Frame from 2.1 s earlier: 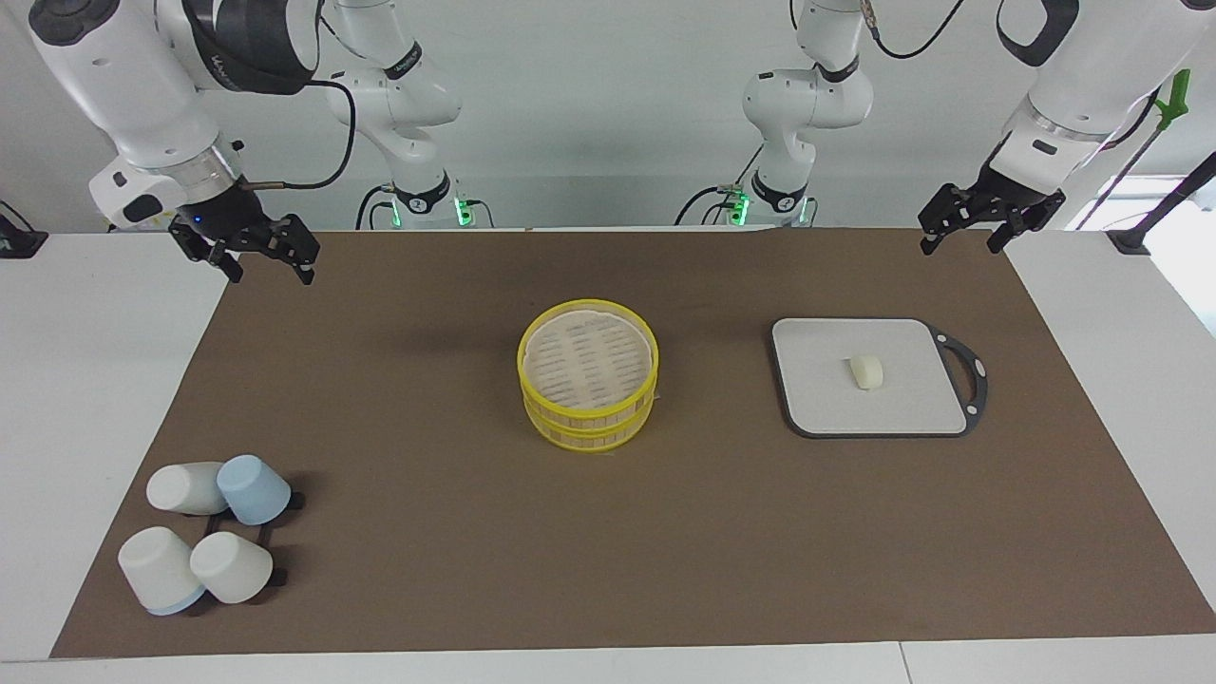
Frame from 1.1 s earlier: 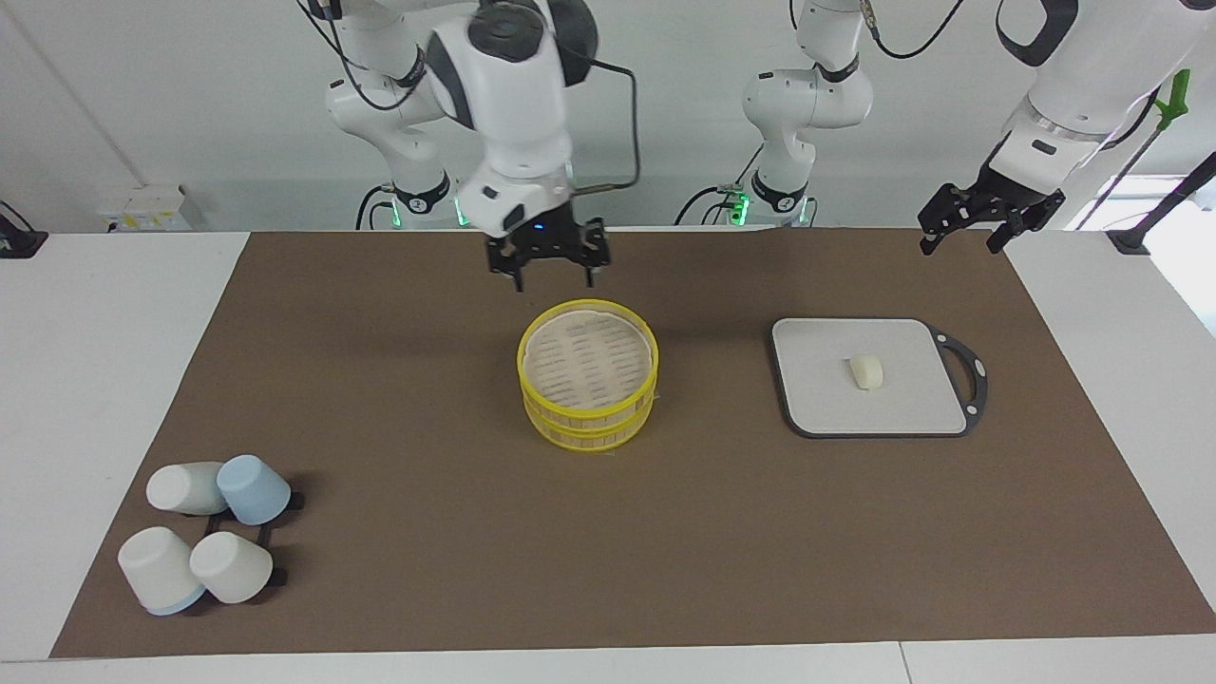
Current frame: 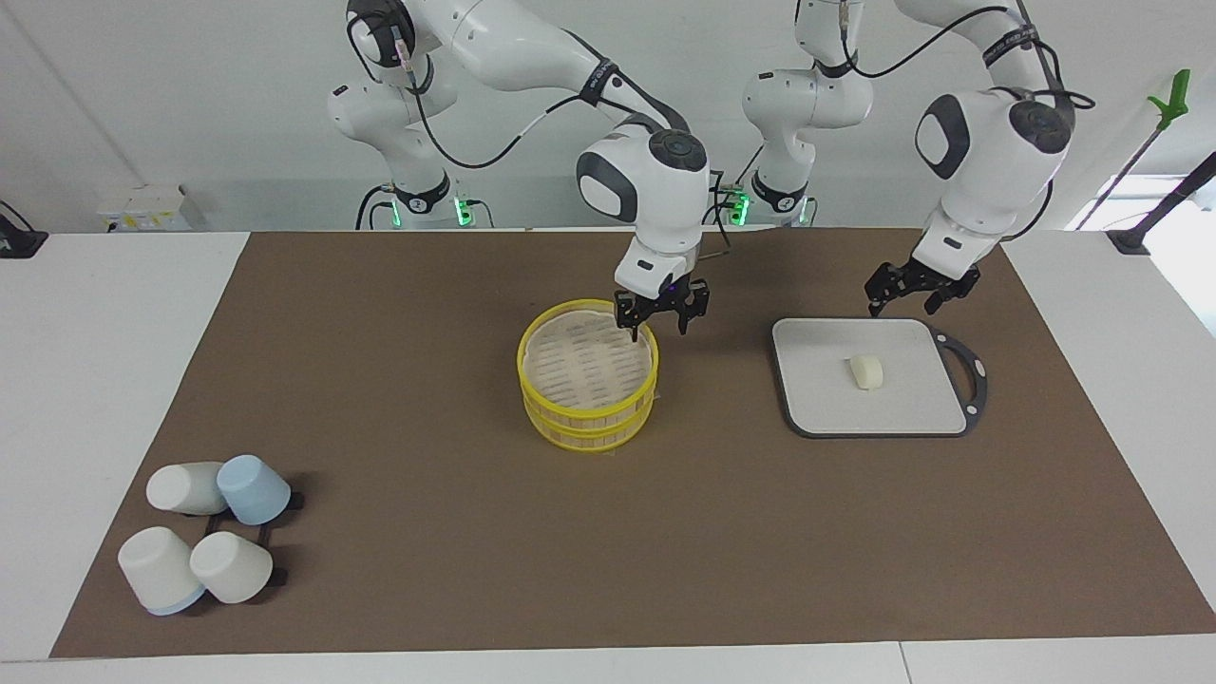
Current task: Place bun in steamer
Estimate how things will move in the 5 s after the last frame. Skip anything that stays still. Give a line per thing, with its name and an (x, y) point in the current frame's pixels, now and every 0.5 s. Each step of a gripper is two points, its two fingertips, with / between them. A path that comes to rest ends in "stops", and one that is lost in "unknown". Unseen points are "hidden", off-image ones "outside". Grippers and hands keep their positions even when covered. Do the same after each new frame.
yellow-rimmed steamer lid: (589, 361) (589, 361) (589, 361) (576, 359) (506, 365) (346, 404) (312, 419) (310, 422) (321, 419) (439, 393) (558, 375)
small white bun: (866, 372) (866, 372) (866, 372) (870, 373) (869, 361) (794, 341) (662, 370) (608, 385) (606, 386) (606, 386) hidden
robot's left gripper: (876, 313)/(927, 311) (847, 362)/(894, 359) (846, 373)/(893, 370) (859, 380)/(878, 378) (870, 370)/(883, 369) (787, 343)/(800, 339) (614, 373)/(627, 370) (598, 395)/(612, 392) (594, 386)/(642, 374) (736, 338)/(785, 318) (911, 313)/(965, 300)
robot's right gripper: (635, 340)/(679, 334) (631, 348)/(666, 342) (633, 354)/(661, 349) (648, 353)/(652, 352) (584, 352)/(589, 351) (420, 376)/(426, 374) (383, 384)/(388, 382) (385, 383)/(391, 380) (387, 383)/(392, 380) (492, 373)/(498, 371) (649, 357)/(654, 356)

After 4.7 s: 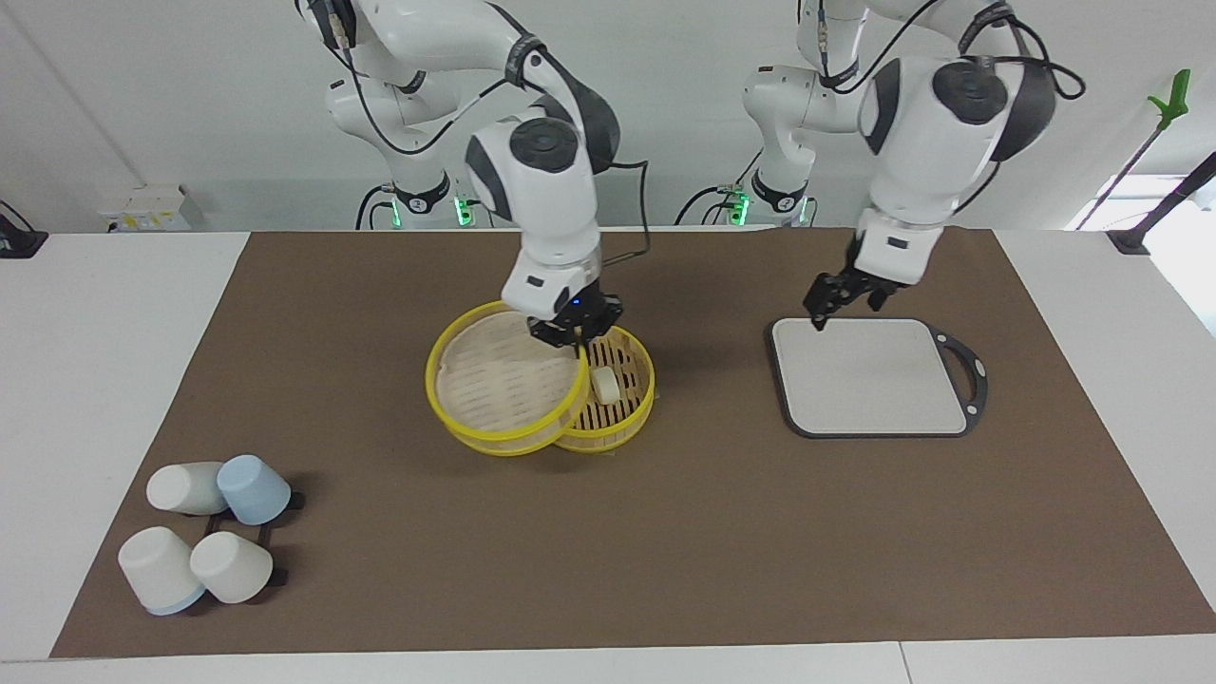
yellow-rimmed steamer lid: (507, 378) (580, 374) (582, 373) (585, 368) stops
robot's left gripper: (813, 327)/(865, 309) (919, 311)/(973, 300) (919, 309)/(975, 298) (922, 268)/(980, 260) (914, 279)/(972, 272) (920, 283)/(979, 276) (927, 270)/(988, 264) (930, 268)/(991, 262) (923, 265)/(984, 259) stops
robot's right gripper: (572, 358)/(578, 357) (644, 366)/(649, 365) (645, 363)/(650, 363) (647, 363)/(651, 362) (650, 354)/(655, 353) (647, 353)/(655, 352) (630, 354)/(662, 350) (485, 339)/(546, 338) (377, 276)/(444, 272) (343, 278)/(411, 274) (272, 284)/(339, 284)

